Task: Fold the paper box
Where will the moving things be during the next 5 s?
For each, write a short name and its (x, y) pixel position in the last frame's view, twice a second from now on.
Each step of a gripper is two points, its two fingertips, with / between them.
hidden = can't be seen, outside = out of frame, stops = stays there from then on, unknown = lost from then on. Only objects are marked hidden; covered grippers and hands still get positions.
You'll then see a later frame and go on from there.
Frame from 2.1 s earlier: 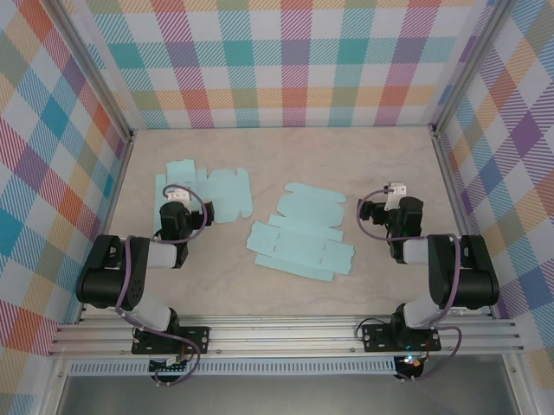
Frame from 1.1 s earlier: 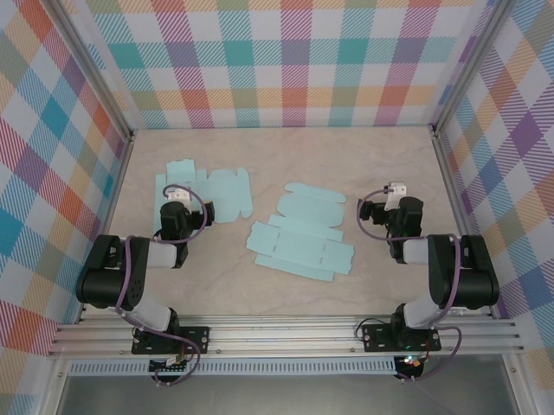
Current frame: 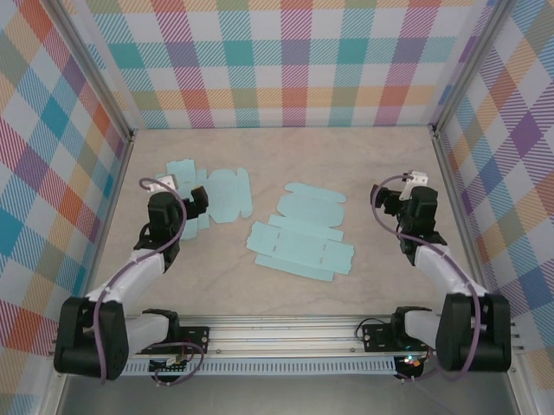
light blue paper box: (304, 233) (304, 233) (304, 233) (304, 233) (308, 231) (312, 222) (321, 211) (327, 206) (331, 210) (332, 216) (329, 219)
robot's left gripper: (168, 197)/(198, 189) (186, 220)/(212, 209) (204, 240)/(229, 230) (228, 252)/(250, 244) (248, 239)/(262, 237) (266, 225)/(266, 225) (278, 194)/(278, 194) (285, 185)/(285, 185) (287, 187)/(287, 188) (287, 186)/(287, 186) (256, 155)/(264, 177)
robot's right gripper: (379, 186)/(409, 191) (382, 215)/(411, 228) (358, 243)/(380, 256) (347, 255)/(369, 268) (344, 248)/(365, 261) (333, 234)/(354, 242) (314, 193)/(328, 185) (303, 183)/(314, 166) (296, 187)/(304, 169) (298, 188)/(299, 184) (305, 188)/(305, 187)

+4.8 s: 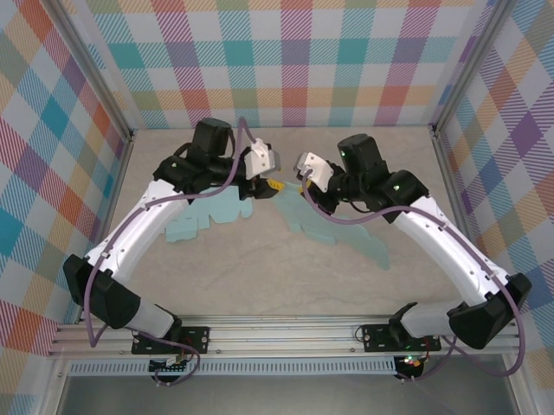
light blue paper box: (331, 221) (325, 216) (319, 213) (317, 209) (313, 205) (306, 201) (303, 208) (307, 210) (309, 208) stops
robot's left gripper: (280, 170)/(282, 185) (247, 172)/(257, 194) (256, 175)/(264, 195) (264, 190)/(266, 196) (267, 192)/(268, 192) (267, 182)/(268, 182) (281, 177)/(281, 177) (289, 185)/(289, 185) (291, 175)/(291, 175) stops
robot's right gripper: (301, 189)/(301, 189) (308, 182)/(308, 181) (306, 176)/(306, 175) (306, 171)/(306, 171) (325, 170)/(327, 168) (358, 182)/(375, 182) (365, 181)/(380, 186) (347, 166)/(360, 173) (336, 153)/(346, 159) (329, 145)/(338, 150) (322, 162)/(331, 167)

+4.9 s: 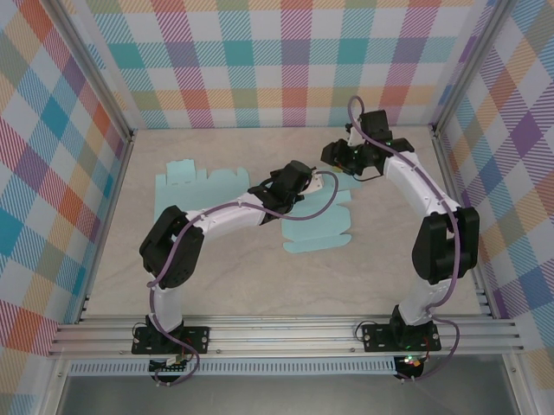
robot's right gripper: (322, 159)/(331, 164) (316, 166)/(325, 173) (324, 165)/(334, 174) (346, 204)/(360, 213) (337, 197)/(350, 204) (334, 189)/(341, 193) (331, 188)/(334, 190) (326, 190)/(331, 194) (364, 182)/(372, 188) (366, 181)/(373, 187) (355, 179)/(360, 185)

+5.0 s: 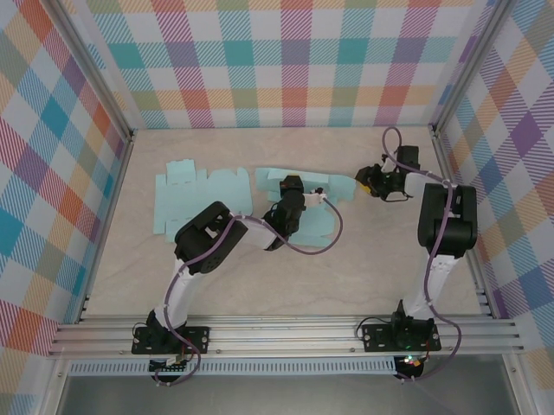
robot's right gripper: (354, 179)/(359, 185) (343, 189)/(349, 194) (336, 197)/(342, 202) (331, 199)/(340, 205) (327, 203)/(337, 207) (324, 201)/(335, 205) (321, 204)/(335, 206) (322, 202)/(335, 204) (321, 200)/(333, 201) (325, 199)/(333, 199) (328, 201)/(337, 202)

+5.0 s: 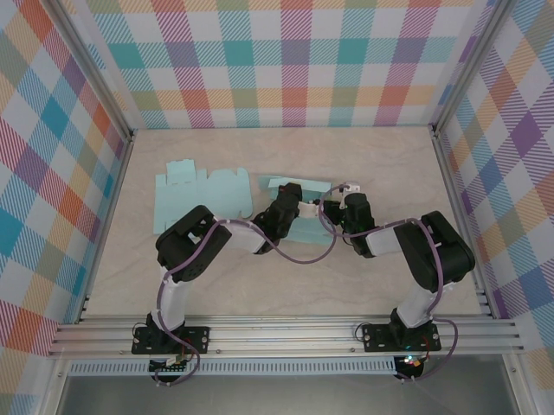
light blue paper box: (299, 207) (304, 206) (309, 204) (314, 203) (321, 220) (322, 228) stops
robot's left gripper: (297, 186)/(297, 186) (303, 188)/(303, 193) (283, 167)/(295, 187) (211, 158)/(246, 156) (240, 177)/(267, 172) (255, 191)/(282, 189) (265, 199)/(293, 200) (273, 200)/(298, 199) (259, 225)/(279, 221) (277, 226)/(291, 223) (291, 215)/(296, 214)
robot's right gripper: (328, 201)/(337, 202) (335, 200)/(336, 200) (336, 198)/(337, 198) (346, 194)/(346, 194) (355, 209)/(356, 209) (352, 215)/(353, 215) (351, 215)/(352, 215) (351, 217)/(352, 217) stops

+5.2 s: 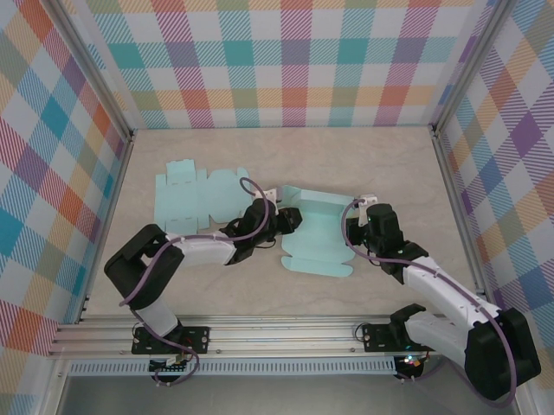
light blue paper box: (319, 230) (319, 232) (316, 232) (315, 232) (319, 237) (322, 240) (317, 237) (314, 234) (311, 232) (308, 229) (304, 225)
robot's left gripper: (297, 214)/(300, 213) (287, 218)/(296, 217) (247, 212)/(262, 212) (228, 198)/(243, 195) (265, 201)/(274, 202) (280, 219)/(286, 219) (274, 224)/(280, 224) (285, 215)/(292, 217) (289, 209)/(297, 213) (285, 205)/(294, 211) (289, 196)/(299, 203)
robot's right gripper: (348, 220)/(349, 220) (349, 220)/(349, 220) (348, 220)/(349, 220) (347, 219)/(348, 219) (346, 222)/(347, 222) (346, 223)/(347, 223) (345, 223)/(345, 223) (343, 223)/(344, 223) (341, 223)/(342, 223) (339, 224)/(339, 224) (335, 223)/(335, 223)

